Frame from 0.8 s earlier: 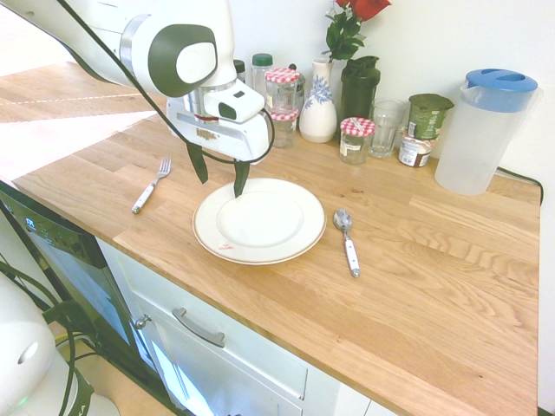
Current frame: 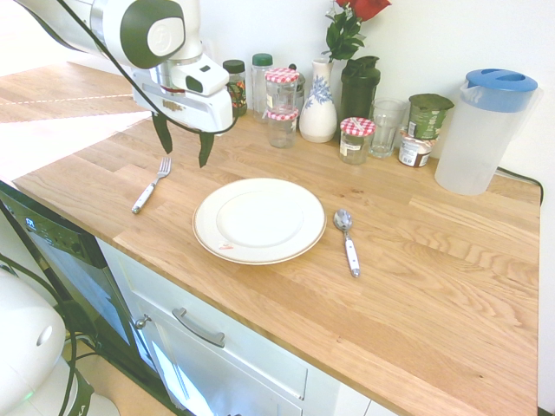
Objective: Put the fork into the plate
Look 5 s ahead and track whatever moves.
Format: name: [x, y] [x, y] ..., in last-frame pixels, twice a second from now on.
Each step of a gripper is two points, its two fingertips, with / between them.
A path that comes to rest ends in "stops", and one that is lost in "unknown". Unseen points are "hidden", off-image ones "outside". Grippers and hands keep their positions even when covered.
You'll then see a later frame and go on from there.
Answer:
fork with white handle: [152, 185] [152, 185] [152, 185] [152, 185] [152, 185] [152, 185] [153, 185] [186, 178] [219, 170] [251, 164] [251, 181]
gripper: [202, 163]/[170, 150] [156, 166]/[122, 156] [157, 190]/[122, 181] [154, 197]/[118, 190] [157, 200]/[122, 196] [150, 202]/[129, 200] [145, 202]/[136, 201] [154, 198]/[150, 197] [194, 170]/[190, 169] [245, 188]/[241, 187] [252, 216]/[248, 214]

